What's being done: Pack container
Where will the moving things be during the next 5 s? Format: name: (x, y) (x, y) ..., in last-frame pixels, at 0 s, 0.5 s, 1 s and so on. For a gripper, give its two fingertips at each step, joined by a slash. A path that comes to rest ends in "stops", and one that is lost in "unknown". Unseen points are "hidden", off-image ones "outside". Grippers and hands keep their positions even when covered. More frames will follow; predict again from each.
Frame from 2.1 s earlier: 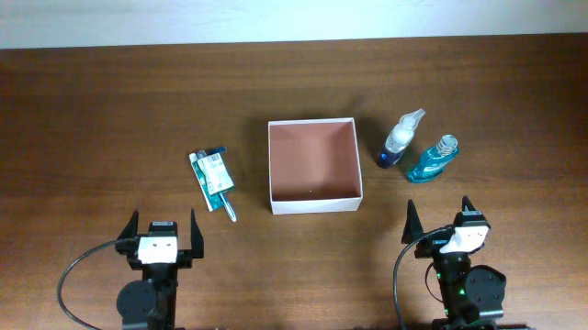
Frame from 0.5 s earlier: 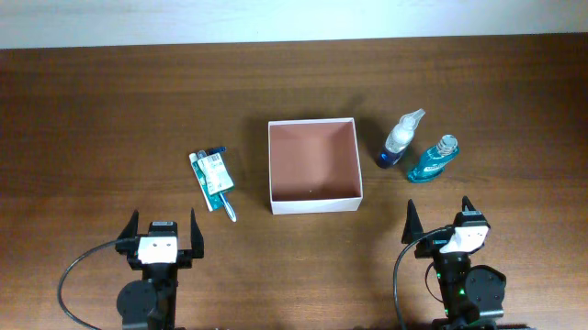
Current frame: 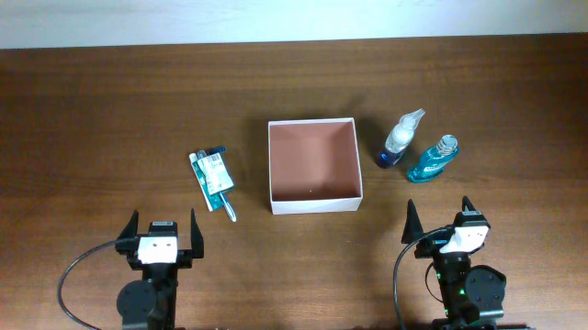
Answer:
teal mouthwash bottle: (433, 160) (433, 160) (433, 160) (433, 160) (433, 160) (433, 160) (433, 160) (429, 160) (404, 164) (377, 157) (349, 145)
robot's right gripper: (411, 202)/(458, 199) (412, 201)/(460, 198) (423, 186)/(475, 184) (413, 153)/(461, 146) (436, 148)/(479, 149) (430, 148)/(453, 145) (432, 142)/(445, 140) (438, 141)/(449, 140) (430, 150)/(441, 148) (358, 129)/(368, 125) (323, 108)/(334, 105)

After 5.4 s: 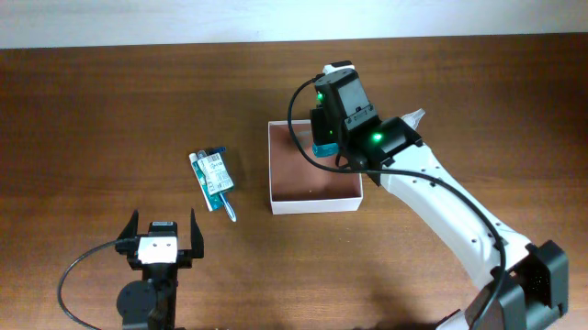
robot's right gripper: (324, 111)/(334, 110) (323, 109)/(333, 108) (326, 108)/(336, 108) (331, 109)/(341, 109) (330, 105)/(339, 105) (317, 102)/(350, 104) (320, 99)/(359, 97) (400, 88)/(452, 96) (406, 110)/(448, 120) (393, 126)/(429, 134) (393, 124)/(418, 130)

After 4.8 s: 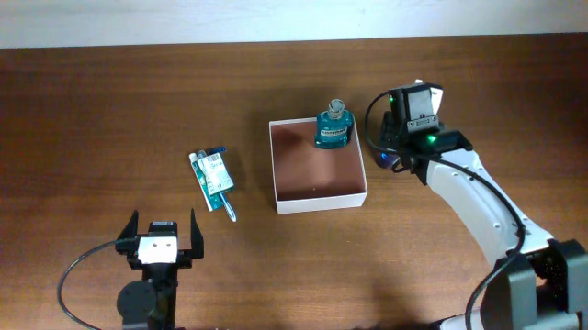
clear pump bottle with blue liquid: (399, 140) (400, 141) (401, 142) (406, 141) (411, 140) (418, 146) (400, 150) (369, 149) (357, 150) (351, 148) (352, 144)
robot's right gripper: (392, 124)/(421, 131) (398, 125)/(410, 127) (398, 125)/(410, 127) (398, 126)/(410, 127) (406, 125)/(418, 126) (413, 127)/(426, 128) (393, 131)/(406, 131) (361, 134)/(374, 130) (335, 142)/(346, 136) (332, 135)/(343, 129) (340, 130)/(351, 125)

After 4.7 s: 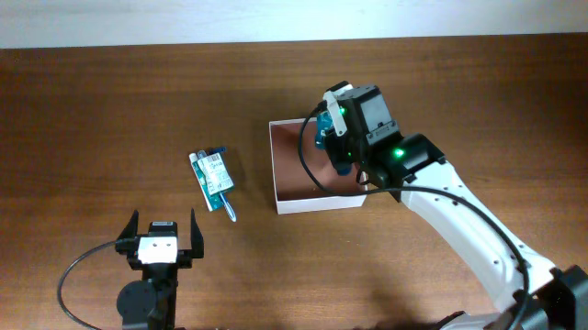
robot's right gripper: (331, 134)/(341, 129) (341, 128)/(353, 123) (337, 128)/(348, 123) (336, 129)/(347, 125) (333, 131)/(352, 124) (335, 130)/(360, 121) (375, 132)/(402, 124) (423, 147)/(423, 147) (400, 160)/(400, 160) (387, 171)/(387, 171) (375, 174)/(376, 174)

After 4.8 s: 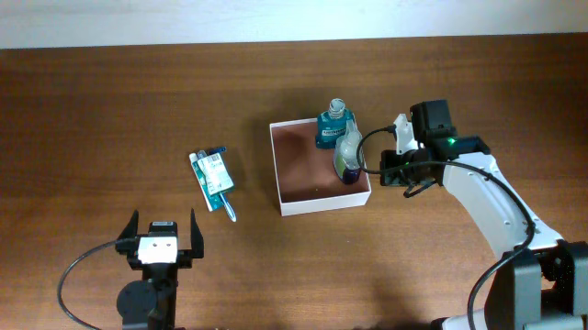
robot's left gripper: (139, 211)/(191, 210) (139, 211)/(191, 210) (139, 211)/(191, 210) (139, 211)/(191, 210) (139, 211)/(191, 210) (147, 197)/(202, 204) (162, 144)/(212, 158) (190, 166)/(228, 160) (189, 188)/(232, 174) (194, 175)/(233, 159) (196, 174)/(229, 160)
robot's right gripper: (382, 173)/(382, 173) (363, 175)/(364, 175) (370, 170)/(376, 169) (408, 150)/(448, 158) (417, 149)/(457, 159) stops

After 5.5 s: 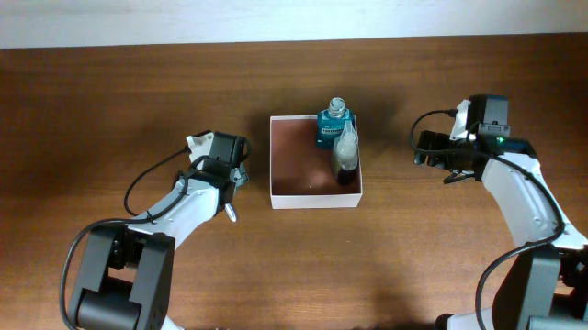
green and white soap packet: hidden hidden hidden (305, 137) hidden hidden (302, 159) stops
robot's left gripper: (198, 179)/(229, 167) (205, 170)/(222, 166) (227, 131)/(246, 128) (294, 133)/(313, 135) (296, 145)/(315, 146) (291, 145)/(314, 145) (267, 125)/(301, 126) (199, 127)/(228, 121) (213, 147)/(228, 145) (214, 160)/(232, 157) (214, 158)/(232, 154)

